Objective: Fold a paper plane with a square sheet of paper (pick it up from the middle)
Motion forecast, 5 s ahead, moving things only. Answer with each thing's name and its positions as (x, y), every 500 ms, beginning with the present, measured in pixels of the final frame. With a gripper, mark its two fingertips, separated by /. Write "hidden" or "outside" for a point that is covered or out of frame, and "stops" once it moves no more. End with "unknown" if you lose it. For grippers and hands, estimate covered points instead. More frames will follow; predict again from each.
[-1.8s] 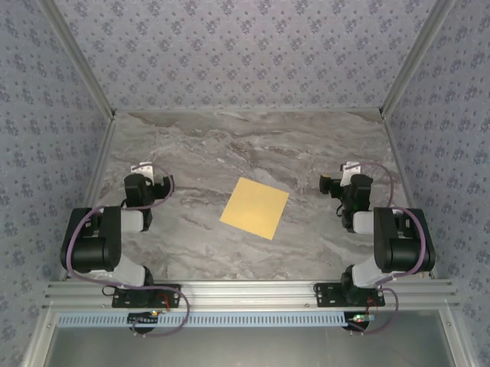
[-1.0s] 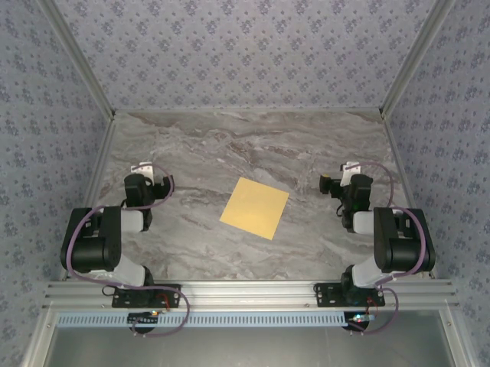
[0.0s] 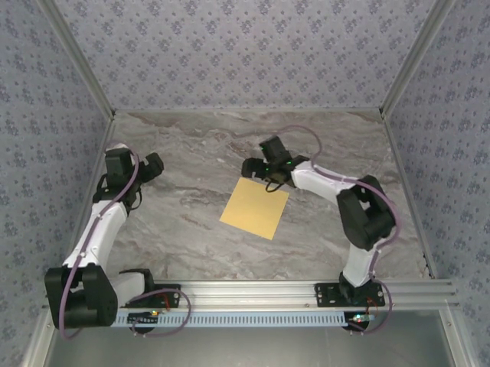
yellow paper sheet: (254, 208) (254, 208) (265, 217) (276, 226) stops
robot's left gripper: (130, 173)/(154, 160) (134, 178)/(158, 165) (136, 178)/(159, 166) (140, 179)/(163, 166) (143, 181)/(165, 168) (144, 182)/(166, 168) (146, 182)/(168, 168) (150, 182)/(170, 168) (157, 183)/(177, 169) (164, 185)/(183, 170) (166, 186)/(185, 171)
robot's right gripper: (246, 170)/(268, 175) (222, 186)/(243, 188) (230, 219)/(249, 211) (262, 212)/(289, 209) (261, 227)/(287, 221) (262, 225)/(286, 221) (267, 226)/(287, 222) (264, 224)/(290, 220) (267, 232)/(290, 230) (268, 230)/(290, 228) (266, 218)/(290, 217)

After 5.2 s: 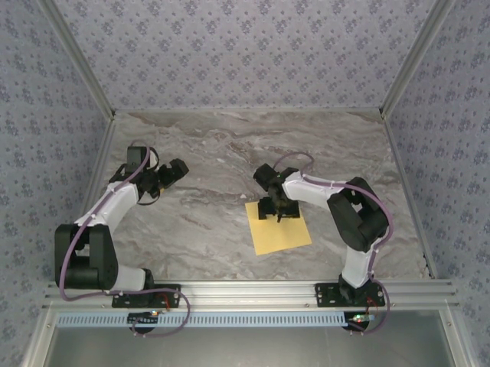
yellow paper sheet: (278, 223) (276, 223) (255, 206) (249, 199) (253, 198) (256, 196) (258, 198) stops
robot's left gripper: (166, 185)/(185, 170) (170, 188)/(188, 173) (198, 189)/(210, 175) (219, 195)/(229, 184) (240, 195)/(246, 189) (249, 184)/(249, 184) (254, 188)/(254, 187) (250, 192)/(250, 192) (241, 190)/(249, 187) (224, 187)/(237, 181) (217, 190)/(237, 181)
robot's right gripper: (266, 217)/(288, 217) (268, 215)/(275, 215) (246, 186)/(249, 189) (255, 191)/(265, 196) (257, 189)/(268, 195) (269, 187)/(280, 194) (274, 191)/(286, 198) (263, 195)/(274, 200) stops

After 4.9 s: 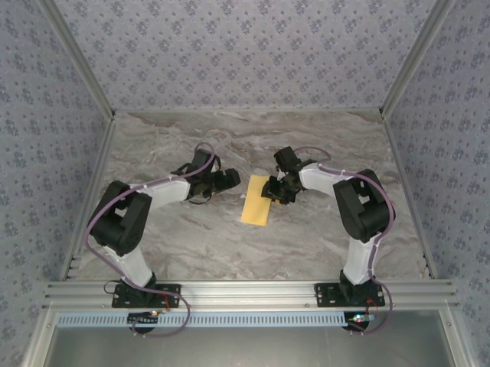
robot's left gripper: (218, 188)/(236, 180) (217, 190)/(238, 182) (222, 190)/(240, 183) (232, 190)/(244, 186) (241, 189)/(248, 186) (249, 191)/(253, 190) (251, 194)/(253, 193) (250, 196)/(251, 195) stops
robot's right gripper: (265, 198)/(274, 201) (265, 199)/(274, 202) (265, 200)/(274, 202) (265, 200)/(274, 203) (265, 201)/(275, 204) (265, 201)/(275, 204) (265, 201)/(275, 204) (264, 199)/(274, 202) (270, 192)/(277, 194) (260, 198)/(260, 198) (262, 197)/(262, 197)

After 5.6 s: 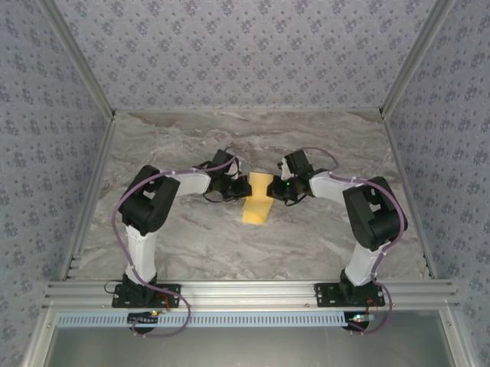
robot's right gripper: (268, 194)/(268, 194) (267, 190)/(267, 190) (270, 183)/(270, 183) (272, 180)/(272, 180) (270, 181)/(270, 181) (258, 206)/(258, 206) (269, 219)/(269, 219) (260, 206)/(260, 206) (258, 214)/(258, 214) (265, 227)/(265, 227) (272, 188)/(272, 188)

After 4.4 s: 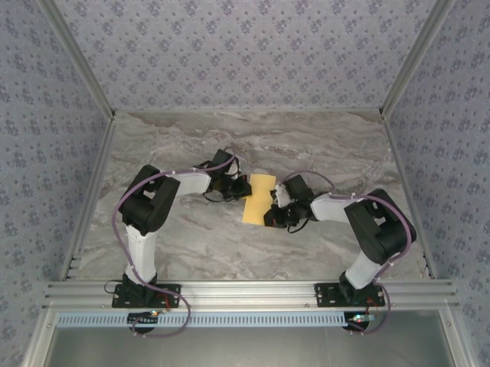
robot's left gripper: (249, 198)/(249, 198) (250, 194)/(250, 194) (247, 192)/(247, 192) (250, 200)/(252, 200) (262, 207)/(262, 207) (262, 212)/(263, 212) stops
robot's right gripper: (263, 225)/(263, 225) (272, 197)/(272, 197) (266, 186)/(266, 186) (265, 188)/(265, 188) (261, 200)/(261, 200) (261, 200)/(261, 200) (262, 201)/(262, 201) (263, 202)/(263, 202) (269, 187)/(269, 187) (282, 164)/(282, 164) (267, 190)/(267, 190)

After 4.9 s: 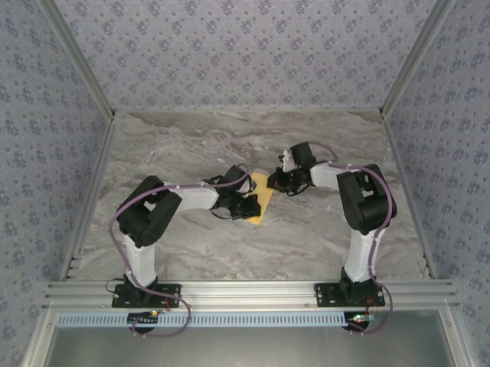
robot's left gripper: (259, 216)/(260, 215) (269, 199)/(269, 199) (267, 206)/(267, 206) (264, 213)/(265, 213) (264, 223)/(264, 223) (233, 194)/(241, 192) (197, 197)/(216, 185) (197, 196)/(217, 183) (219, 202)/(236, 191) (237, 212)/(250, 203) (245, 219)/(256, 212)
robot's right gripper: (267, 186)/(267, 186) (267, 189)/(267, 189) (267, 189)/(267, 189) (267, 189)/(267, 189) (267, 189)/(267, 189) (259, 187)/(261, 188) (240, 199)/(245, 199) (254, 215)/(258, 213) (259, 187)/(266, 188) (262, 182)/(268, 183) (263, 181)/(268, 183)

